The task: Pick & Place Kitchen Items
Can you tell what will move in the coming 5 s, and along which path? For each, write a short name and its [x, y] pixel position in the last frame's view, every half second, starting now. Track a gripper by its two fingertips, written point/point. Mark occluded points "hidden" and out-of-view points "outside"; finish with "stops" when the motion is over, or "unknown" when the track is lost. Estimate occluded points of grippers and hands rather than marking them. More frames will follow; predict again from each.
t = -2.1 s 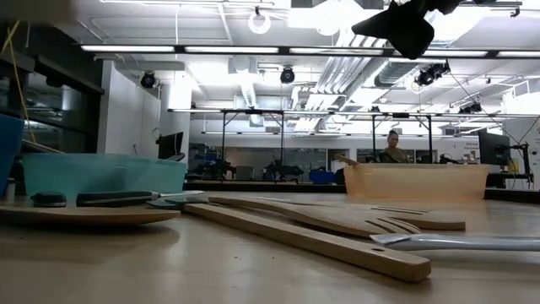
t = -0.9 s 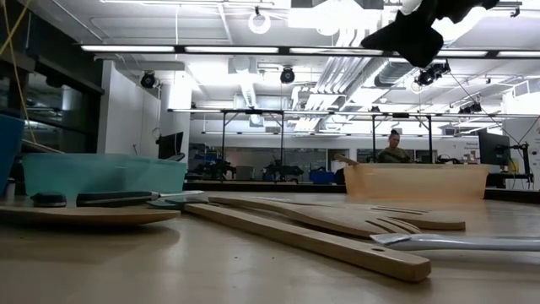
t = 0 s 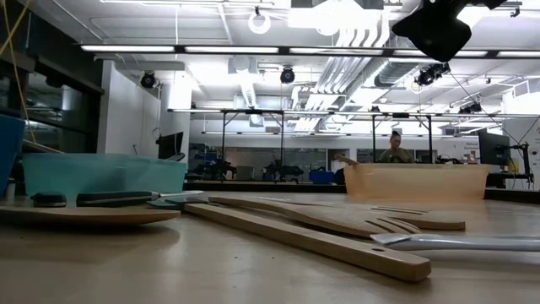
silver metal utensil: [472, 242] [472, 242] [472, 242] [472, 242] [472, 242] [472, 242] [479, 248] [485, 196] [491, 104] [498, 12] hidden
robot's left gripper: outside outside outside [189, 8]/outside [191, 11]/outside [190, 11]/outside [190, 12]/outside [189, 12]/outside [189, 12]/outside [194, 22]/[199, 5] [239, 45]/[247, 36]
robot's right gripper: outside/[396, 29] outside/[402, 27] outside/[470, 32] outside outside outside outside outside outside outside [484, 37]/[478, 43]

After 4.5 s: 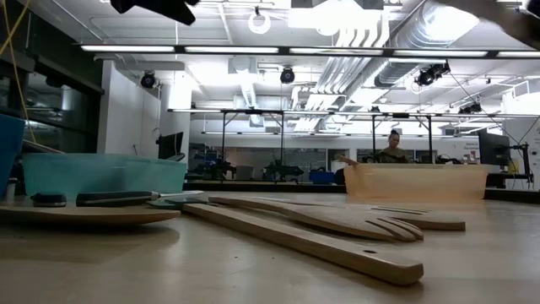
robot's left gripper: [194, 22]/[199, 5] [239, 45]/[247, 36] [317, 14]/outside outside [322, 6]/outside outside outside outside [265, 1]/outside [119, 2]/outside outside
robot's right gripper: outside [484, 37]/[478, 43] [447, 22]/[442, 30] outside outside outside outside outside outside outside outside

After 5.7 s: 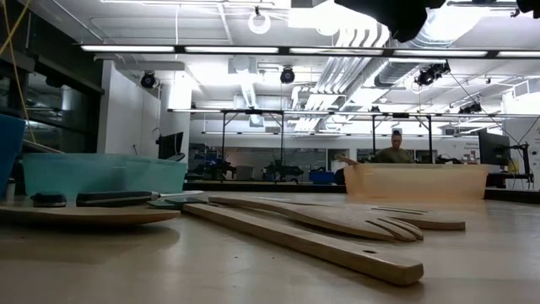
robot's left gripper: outside outside outside outside outside outside outside [124, 8]/[124, 6] outside outside outside
robot's right gripper: outside outside outside outside/[335, 3] outside/[335, 7] outside/[334, 19] [315, 19]/[322, 51] [309, 50]/[319, 72] [312, 150]/[327, 159] [279, 137]/[297, 147] [294, 167]/[310, 167]

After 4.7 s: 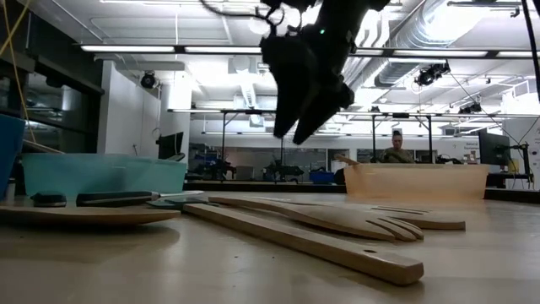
wooden slotted spoon: [367, 211] [367, 211] [368, 211] [369, 211] [370, 210] [373, 200] [379, 180] [383, 141] [376, 133] [387, 133] [399, 150]
robot's left gripper: outside outside outside outside outside outside outside [140, 16]/[139, 9] [139, 13]/[138, 5] [140, 9]/[139, 0] [140, 9]/[139, 0]
robot's right gripper: [279, 139]/[297, 145] [301, 184]/[317, 182] [307, 207]/[325, 202] [315, 232]/[332, 225] [320, 238]/[331, 232] [328, 235]/[332, 232] [353, 192]/[355, 190] [374, 141]/[373, 137] [368, 132]/[367, 128] [379, 132]/[378, 128] [390, 149]/[391, 145]

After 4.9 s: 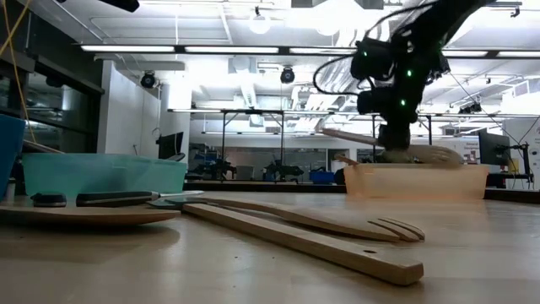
wooden slotted spoon: [397, 148] [402, 157] [405, 166] [409, 174] stops
robot's left gripper: [140, 9]/outside [140, 9]/[139, 1] [140, 9]/[139, 0] [140, 8]/outside [140, 8]/outside [145, 4]/outside [165, 59]/[168, 54] [114, 101]/[105, 100] [61, 146]/[23, 146] [64, 175]/[8, 182] [81, 191]/[32, 201]
robot's right gripper: [388, 147]/[389, 143] [395, 159]/[395, 155] [407, 164]/[407, 159] [412, 166]/[413, 160] [407, 164]/[410, 153] [386, 132]/[393, 131] [372, 100]/[376, 110] [398, 80]/[393, 96] [412, 71]/[404, 89] [422, 64]/[412, 85] [423, 63]/[414, 85]

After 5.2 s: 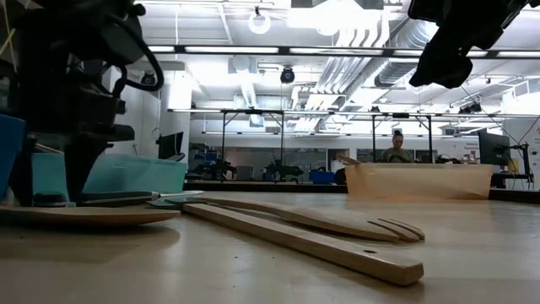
large black-handled knife: [48, 200] [52, 200] [78, 167] [84, 92] [44, 41] [12, 32] hidden hidden hidden hidden hidden
small black-handled knife: [135, 198] [147, 198] [152, 198] stops
robot's left gripper: [72, 201]/[26, 207] [53, 206]/[42, 207] [85, 179]/[76, 180] [105, 97]/[99, 94] [8, 48]/[1, 40] outside outside outside outside outside outside
robot's right gripper: [423, 63]/[414, 85] [423, 63]/[414, 85] [424, 63]/[414, 85] [426, 64]/[416, 86] [430, 68]/[419, 89] stops

